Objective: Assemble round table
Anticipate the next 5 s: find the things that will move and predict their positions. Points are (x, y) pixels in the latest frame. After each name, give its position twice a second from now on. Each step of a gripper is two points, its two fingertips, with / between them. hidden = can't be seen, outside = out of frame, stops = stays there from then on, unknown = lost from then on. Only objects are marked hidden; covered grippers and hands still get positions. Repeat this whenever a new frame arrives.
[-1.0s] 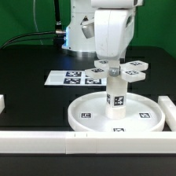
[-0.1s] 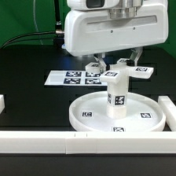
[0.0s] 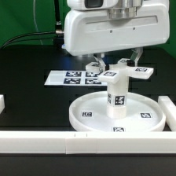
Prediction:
gripper: (108, 73)/(129, 70) (107, 71)/(130, 71) (110, 70)/(129, 73) (112, 70)/(126, 74) (119, 70)/(121, 74) (119, 67)/(118, 73) (121, 57)/(122, 61) (117, 57)/(137, 59) (112, 59)/(141, 58) (114, 58)/(150, 56) (114, 61)/(146, 55)

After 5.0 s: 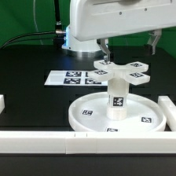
white cross-shaped table base: (120, 71) (120, 71) (120, 71) (120, 71) (119, 72) (119, 72) (117, 72) (115, 72) (118, 72) stops
gripper: (114, 61)/(146, 55) (115, 63)/(138, 55) (119, 67)/(130, 58) (122, 70)/(123, 60) (119, 74)/(120, 64) (115, 78)/(117, 67) (115, 79)/(117, 70) (114, 78)/(117, 71) (110, 77)/(125, 71) (108, 75)/(129, 72) (108, 74)/(131, 75)

